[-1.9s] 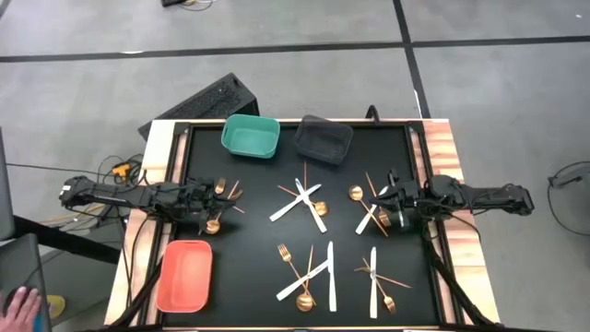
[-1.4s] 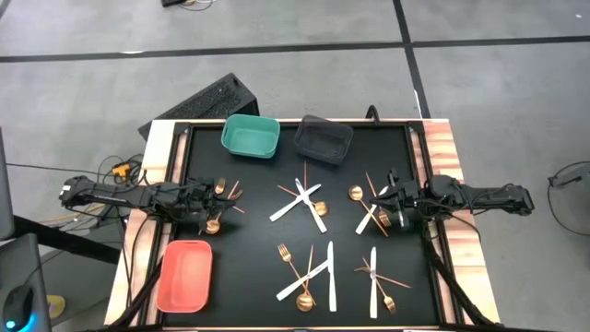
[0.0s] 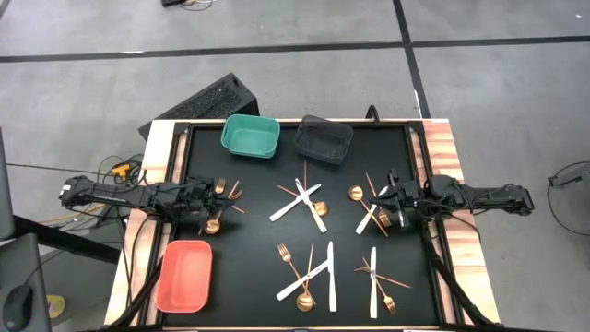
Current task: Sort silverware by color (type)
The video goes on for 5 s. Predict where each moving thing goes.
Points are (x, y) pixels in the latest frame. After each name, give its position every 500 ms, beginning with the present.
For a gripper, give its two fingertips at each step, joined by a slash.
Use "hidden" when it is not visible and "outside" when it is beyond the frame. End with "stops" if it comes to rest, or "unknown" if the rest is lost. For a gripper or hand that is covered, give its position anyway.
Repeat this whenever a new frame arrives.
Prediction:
left gripper: (236, 203)/(236, 201) (238, 193)/(237, 190) (236, 187)/(234, 183) (234, 181)/(232, 176) (236, 177)/(233, 171) (241, 177)/(236, 168) (241, 177)/(236, 169) (239, 174)/(234, 167) (237, 168)/(231, 161) (237, 168)/(231, 160) (241, 180)/(235, 170)
right gripper: (370, 202)/(370, 200) (370, 202)/(370, 200) (369, 193)/(369, 191) (368, 184)/(368, 181) (362, 176)/(362, 170) (347, 169)/(347, 159) (328, 168)/(328, 157) (336, 167)/(336, 156) (341, 165)/(342, 154) (345, 170)/(347, 160) (345, 187)/(349, 178)

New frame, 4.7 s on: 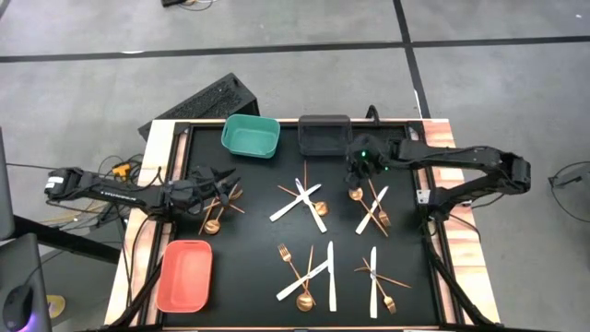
gold spoon: (368, 210) (368, 210) (368, 210) (368, 210) (368, 210) (368, 210) (368, 210) (368, 210) (368, 210) (369, 208) (354, 185)
left gripper: (241, 178)/(235, 169) (241, 181)/(235, 171) (244, 181)/(238, 171) (247, 182)/(241, 171) (248, 183)/(243, 173) (249, 187)/(245, 178) (248, 188)/(245, 179) (247, 185)/(244, 177) stops
right gripper: (348, 183)/(349, 173) (343, 190)/(348, 182) (347, 196)/(352, 188) (350, 202)/(356, 193) (352, 208)/(359, 199) (357, 216)/(364, 207) (358, 216)/(366, 207) (356, 211)/(365, 202) (356, 208)/(365, 201) (359, 205)/(363, 200) (346, 183)/(348, 179)

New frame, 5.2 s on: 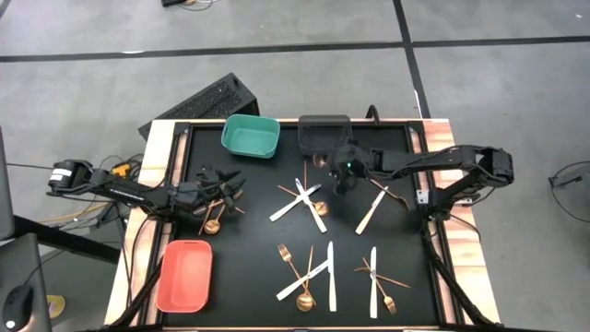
gold spoon: (344, 171) (332, 137) (321, 131) (311, 132) stops
silver knife: (295, 203) (295, 203) (295, 203) (295, 203) (295, 203) (295, 203) (295, 203) (295, 203) (280, 189) (255, 165) (246, 163)
left gripper: (245, 180)/(241, 171) (244, 178)/(239, 169) (245, 178)/(239, 170) (245, 179)/(240, 171) (247, 182)/(242, 173) (257, 185)/(253, 176) (277, 197)/(275, 191) (289, 208)/(286, 201) (277, 195)/(274, 189) (254, 168)/(252, 164) (245, 166)/(245, 162)
right gripper: (336, 170)/(338, 166) (326, 137)/(328, 133) (325, 134)/(327, 127) (326, 139)/(327, 128) (319, 197)/(320, 186) (309, 205)/(310, 195) (313, 207)/(314, 198) (320, 210)/(322, 202) (326, 214)/(328, 205) (329, 215)/(332, 206) (334, 218)/(338, 210)

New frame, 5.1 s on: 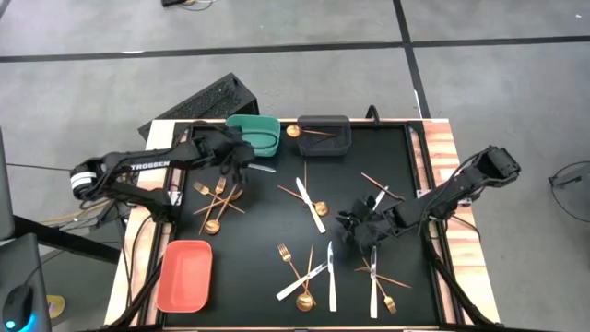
silver knife: (245, 164) (245, 165) (245, 166) (245, 167) (246, 162) (248, 145) (246, 133) stops
left gripper: (244, 167)/(244, 162) (246, 168)/(246, 163) (245, 169)/(245, 164) (243, 170)/(243, 165) (244, 164)/(244, 159) (246, 147)/(246, 142) (244, 135)/(244, 131) (242, 133)/(242, 127) (250, 149)/(252, 139) (267, 179)/(267, 168) (266, 202)/(266, 189)
right gripper: (336, 219)/(339, 211) (335, 216)/(338, 208) (334, 215)/(338, 208) (334, 215)/(338, 208) (334, 215)/(337, 207) (334, 215)/(337, 207) (336, 211)/(339, 203) (340, 201)/(343, 193) (342, 185)/(345, 176) (346, 197)/(349, 190) (344, 203)/(346, 197)

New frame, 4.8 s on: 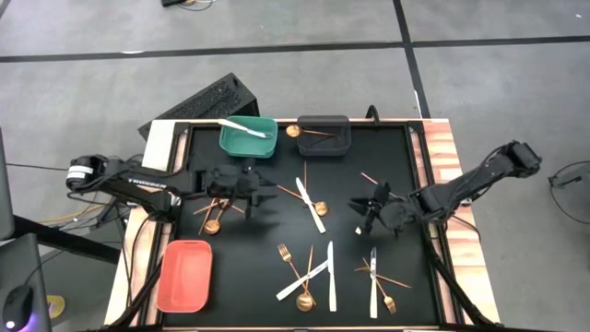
left gripper: (277, 196)/(277, 184) (251, 209)/(251, 196) (234, 204)/(239, 184) (225, 202)/(221, 183) (234, 204)/(237, 183) (271, 227)/(272, 212) (282, 242)/(284, 230) (271, 241)/(276, 229) (272, 247)/(280, 237) (277, 256)/(287, 248) (282, 262)/(293, 254)
right gripper: (348, 205)/(351, 198) (336, 200)/(339, 195) (334, 194)/(336, 189) (334, 195)/(336, 190) (336, 192)/(339, 188) (335, 202)/(338, 197) (335, 209)/(337, 204) (335, 200)/(337, 194) (338, 203)/(340, 197) (342, 209)/(343, 204) (343, 212)/(346, 206)

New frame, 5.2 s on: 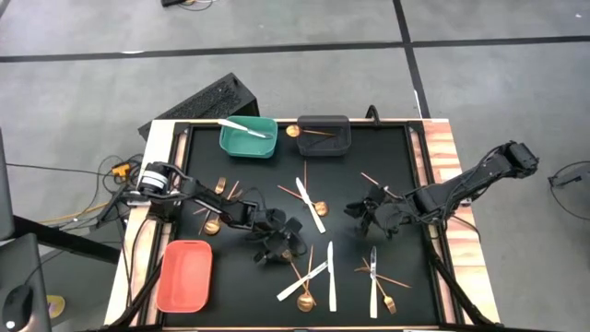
gold fork: (297, 273) (297, 273) (297, 273) (300, 271) (293, 259) (252, 248) (206, 247) (180, 247) (180, 257) (186, 266) (188, 272)
gold spoon: (307, 279) (307, 279) (307, 279) (312, 278) (323, 267) (327, 255) stops
silver knife: (302, 280) (302, 280) (302, 280) (306, 278) (315, 268) (321, 257) stops
silver knife: (332, 276) (332, 276) (332, 276) (334, 276) (340, 275) stops
left gripper: (284, 263)/(295, 255) (284, 263)/(295, 256) (287, 263)/(294, 259) (290, 263)/(294, 260) (282, 255)/(286, 253) (243, 244)/(246, 242) (198, 242)/(201, 239) (174, 243)/(178, 240) (175, 252)/(179, 250) (181, 259)/(187, 257) (179, 260)/(192, 255)
right gripper: (344, 211)/(347, 206) (344, 208)/(347, 203) (344, 210)/(347, 205) (344, 211)/(347, 206) (343, 210)/(346, 205) (342, 205)/(345, 200) (340, 197)/(343, 192) (337, 190)/(340, 184) stops

